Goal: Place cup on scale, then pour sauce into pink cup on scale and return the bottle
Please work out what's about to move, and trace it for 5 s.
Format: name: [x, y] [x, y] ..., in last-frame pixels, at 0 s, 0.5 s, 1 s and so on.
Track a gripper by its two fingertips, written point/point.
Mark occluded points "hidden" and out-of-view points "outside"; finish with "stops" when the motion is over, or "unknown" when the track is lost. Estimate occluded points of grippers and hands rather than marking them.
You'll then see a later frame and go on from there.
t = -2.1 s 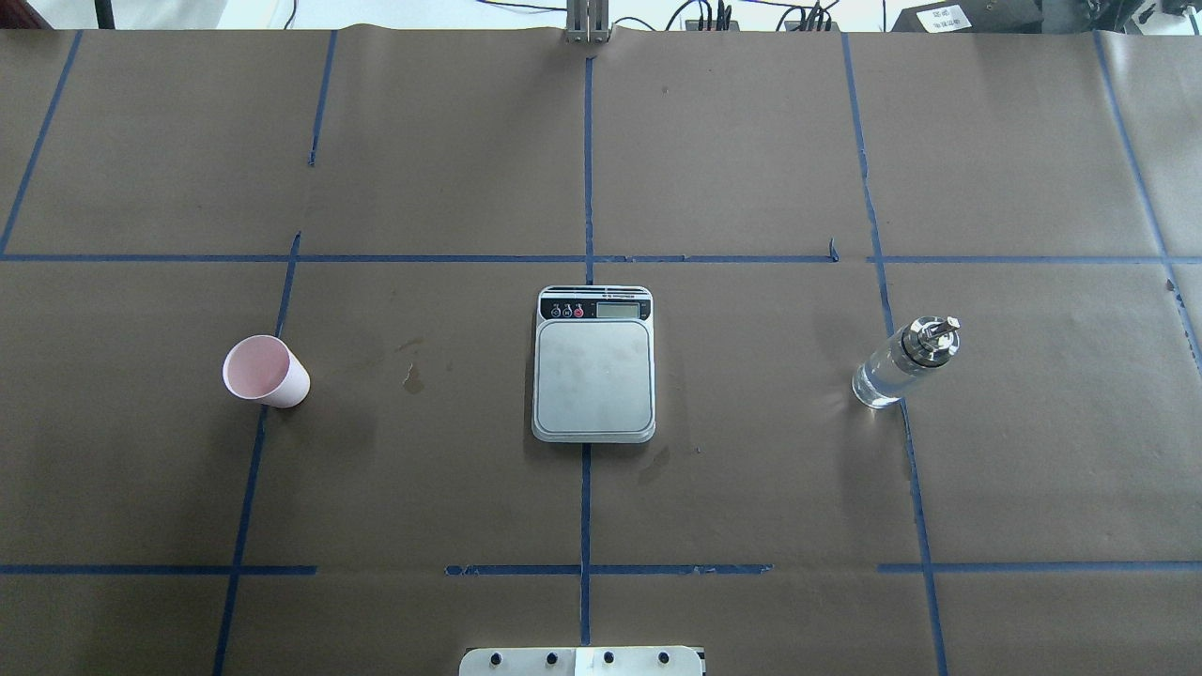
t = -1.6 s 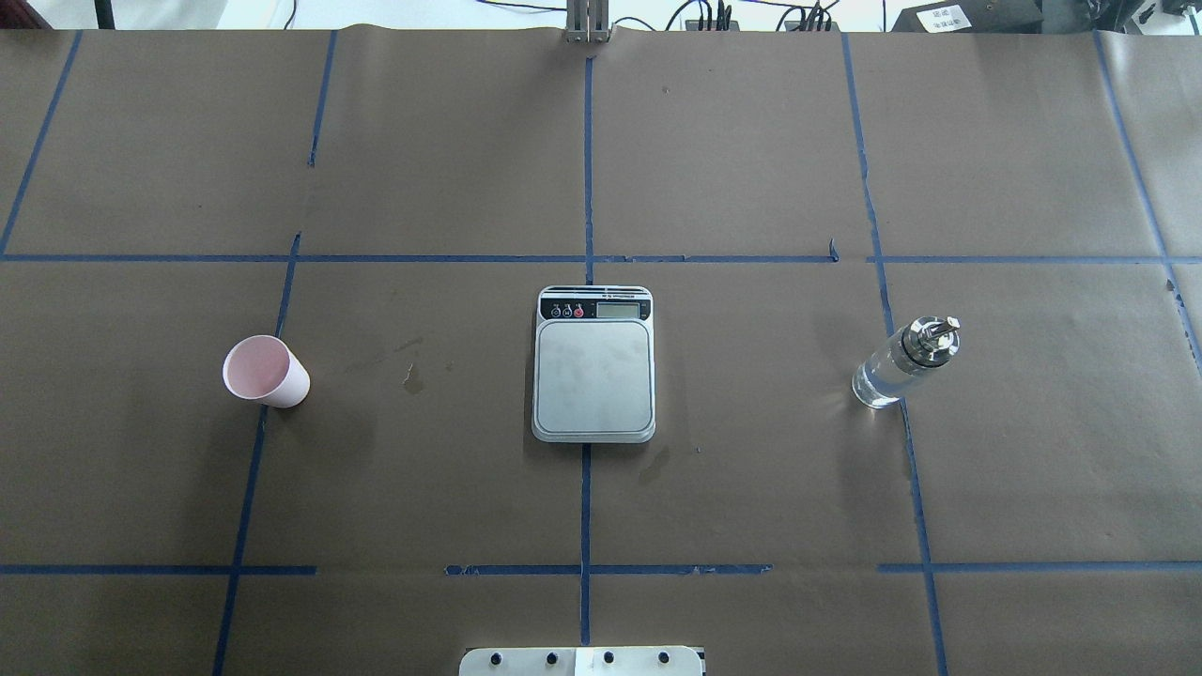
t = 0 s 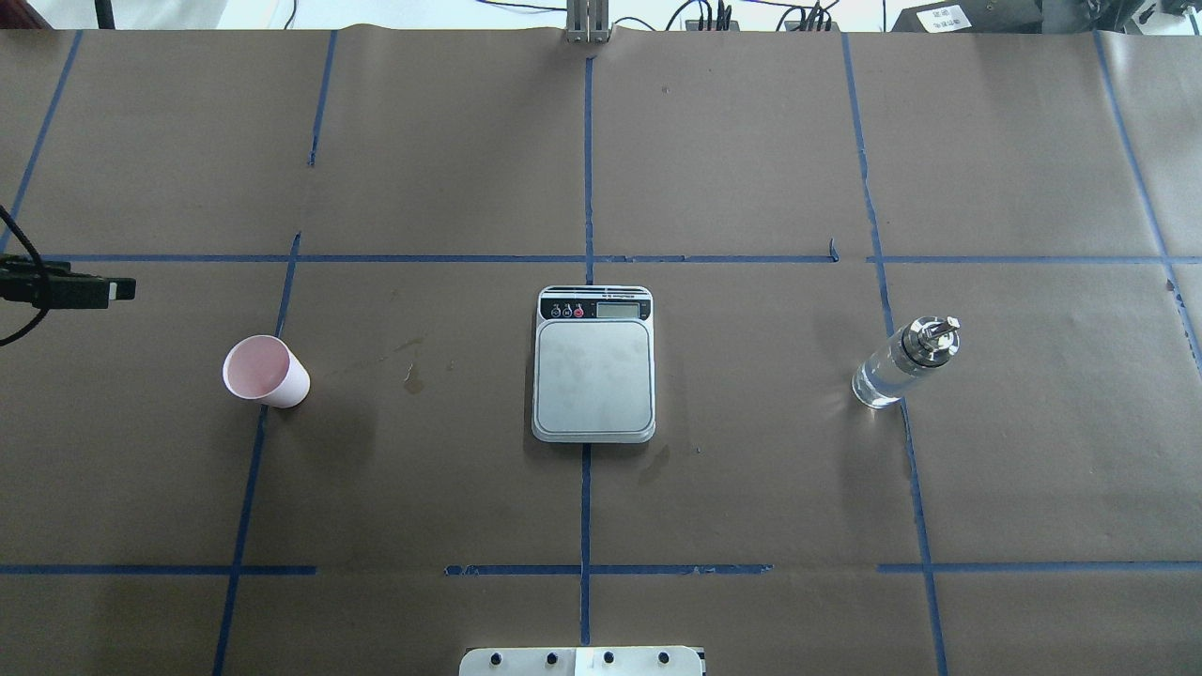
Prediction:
pink cup: [267, 372] [267, 372] [267, 371] [282, 353] [315, 325] [409, 281] [533, 251] [572, 289] [585, 320] [589, 328] [593, 336]
robot's left gripper: [111, 309]/[170, 320] [182, 354]/[238, 359] [227, 350]/[255, 352] [253, 332]/[254, 332] [285, 306]/[286, 306] [425, 225]/[427, 225] [524, 248]/[525, 248] [545, 281]/[547, 281] [555, 309]/[556, 309] [563, 326]/[574, 328] [543, 309]/[602, 322]

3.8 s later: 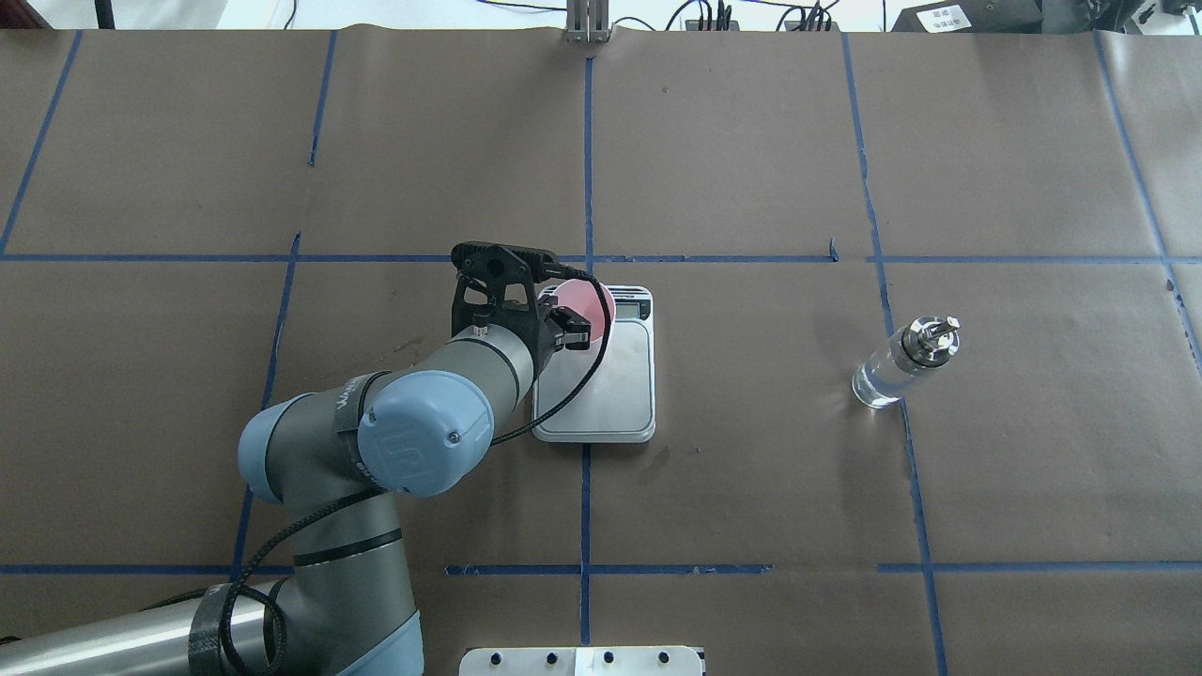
pink cup: [584, 317] [588, 325] [591, 333] [595, 341] stops
robot's left gripper: [552, 303]/[554, 303] [562, 322]/[566, 323] [557, 321]/[588, 327] [485, 253]/[562, 267] [256, 157]/[326, 193] outside/[11, 186] outside outside outside stops
robot's right gripper: outside outside outside outside outside [1177, 233]/outside [1030, 303]/[1113, 309] [927, 384]/[1012, 381] [888, 404]/[962, 397] [866, 398]/[933, 390] [861, 394]/[927, 386]

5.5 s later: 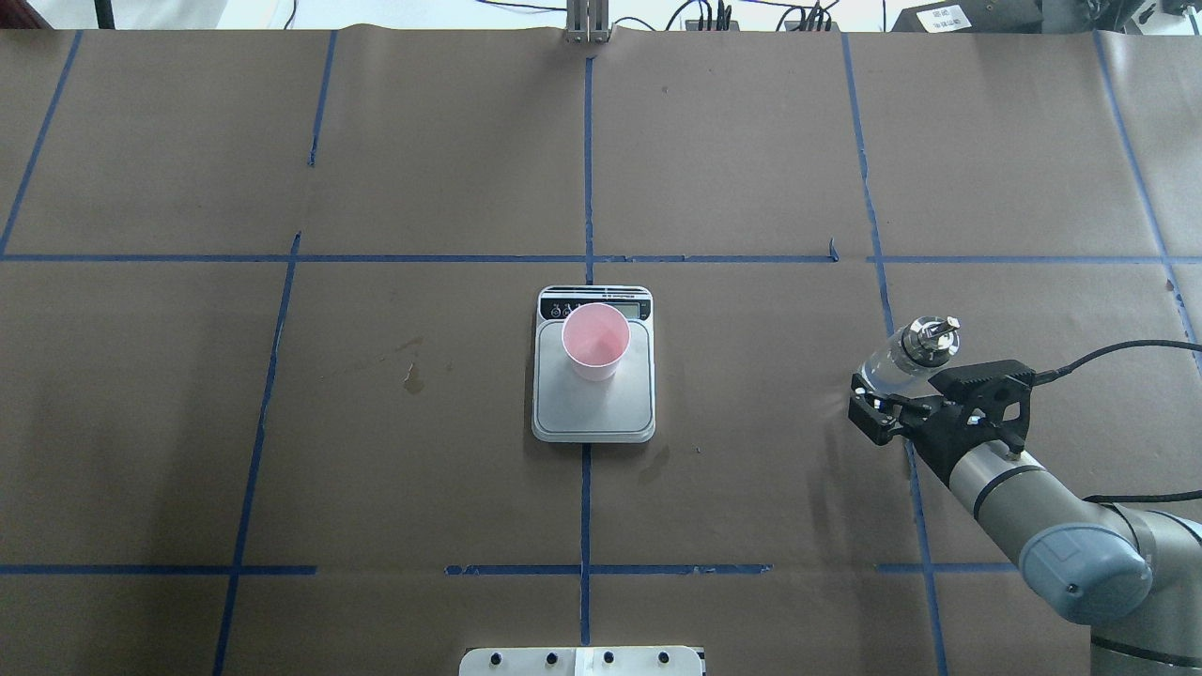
clear glass bottle with metal spout: [905, 362] [905, 362] [905, 361] [905, 359] [911, 354] [909, 339] [902, 313] [895, 286] [858, 263] [801, 249] [753, 248]
robot's right gripper: [856, 379]/[924, 370] [862, 368]/[931, 358] [867, 360]/[936, 349] [864, 356]/[933, 346] [878, 340]/[928, 334] [874, 329]/[925, 322] [863, 298]/[917, 286] [853, 278]/[907, 261] [819, 263]/[875, 245] [775, 250]/[826, 222] [730, 250]/[769, 218]

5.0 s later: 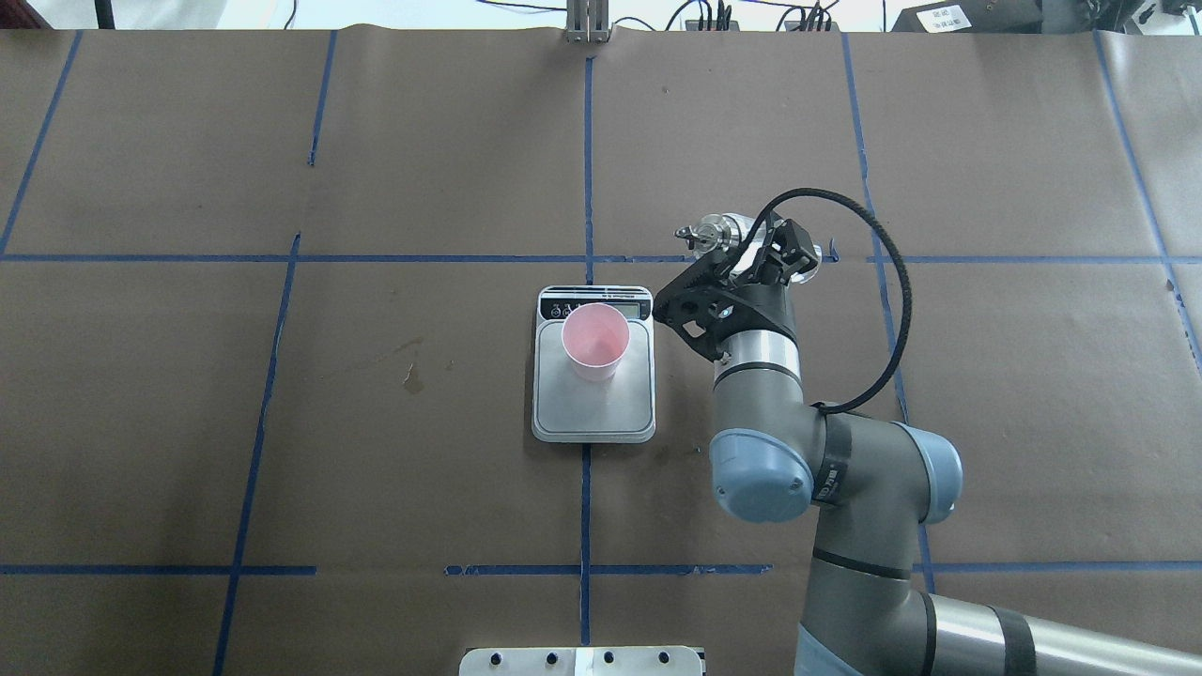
clear glass bottle with metal spout: [753, 248] [747, 250] [740, 253] [741, 247] [742, 244] [742, 244] [742, 244] [742, 244] [741, 244] [733, 248] [729, 267]
robot's right gripper: [733, 249]/[773, 217] [714, 260]/[740, 225] [723, 256]/[735, 220] [732, 248]/[733, 211] [734, 247]/[732, 211] [734, 247]/[731, 212] [734, 247]/[731, 212] [734, 247]/[731, 212] [734, 248]/[731, 212] [721, 249]/[729, 213] [694, 273]/[727, 237]

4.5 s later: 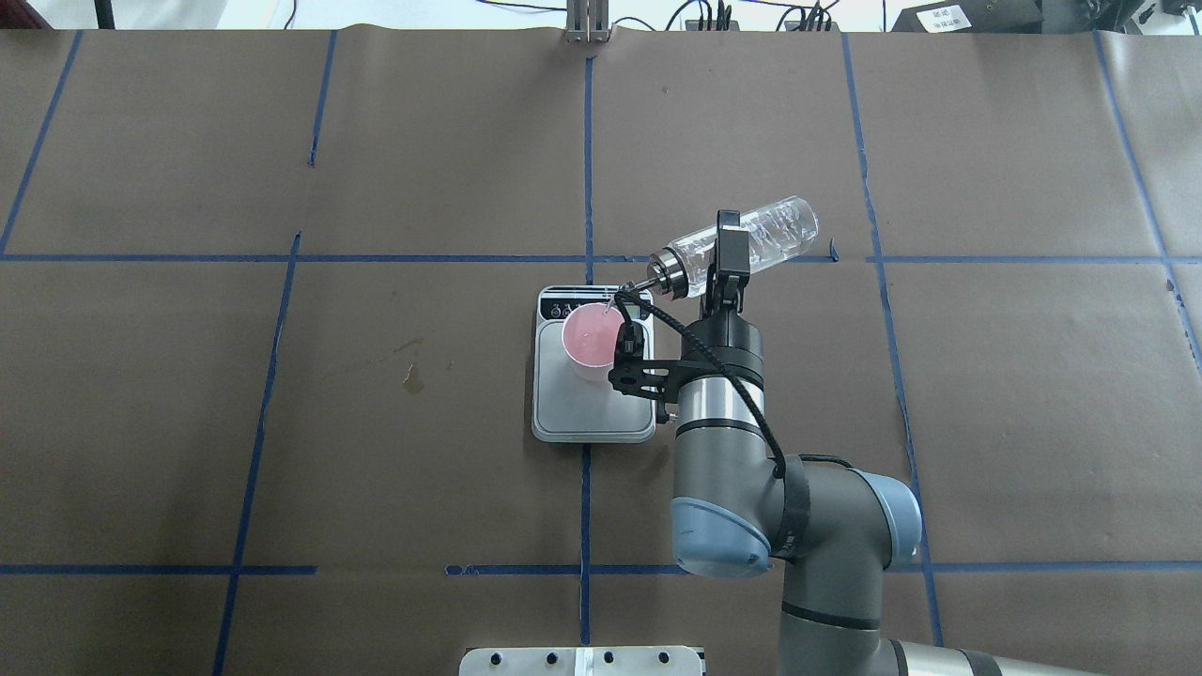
clear glass bottle with metal spout: [732, 248] [729, 269] [726, 289] [775, 306] [843, 321] [882, 330] [889, 332] stops
robot's right gripper: [720, 250]/[729, 214] [693, 274]/[727, 239] [684, 288]/[735, 265] [750, 303]/[802, 295] [836, 316]/[887, 311] [857, 317]/[907, 312] [864, 322]/[914, 316] [857, 324]/[919, 318] [856, 327]/[927, 319] [868, 339]/[939, 331] [864, 370]/[934, 359]

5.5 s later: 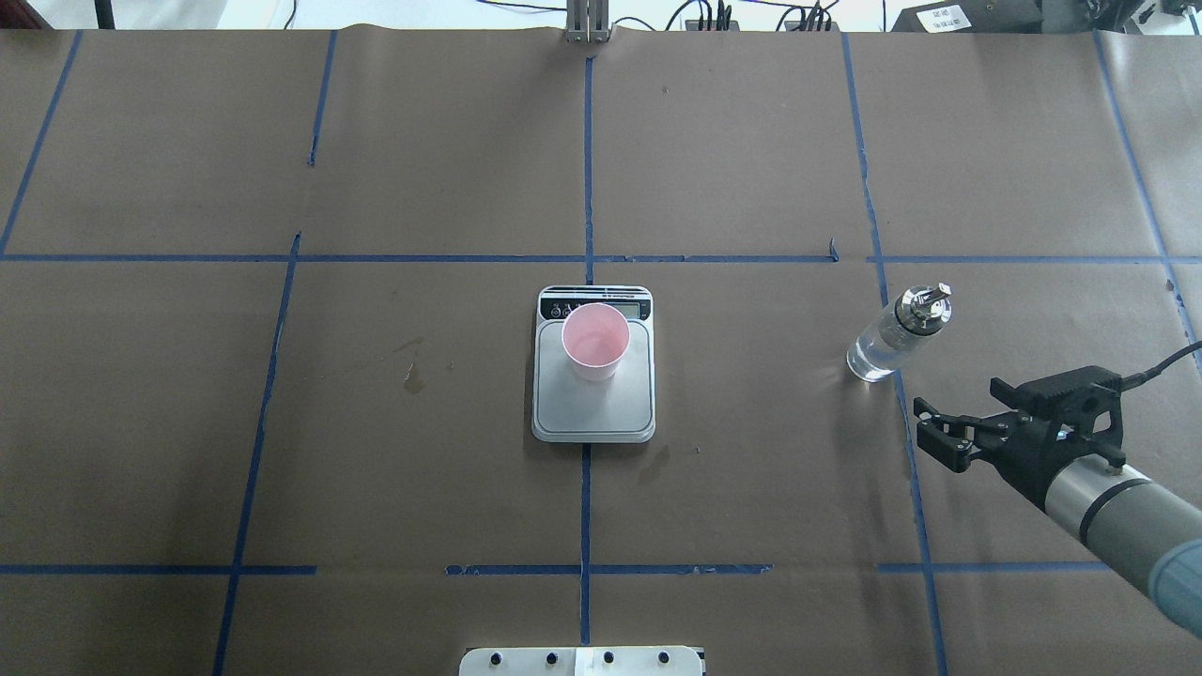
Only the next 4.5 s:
robot's right gripper: [918, 400]/[989, 382] [1039, 341]/[1109, 314] outside outside outside outside outside outside outside outside

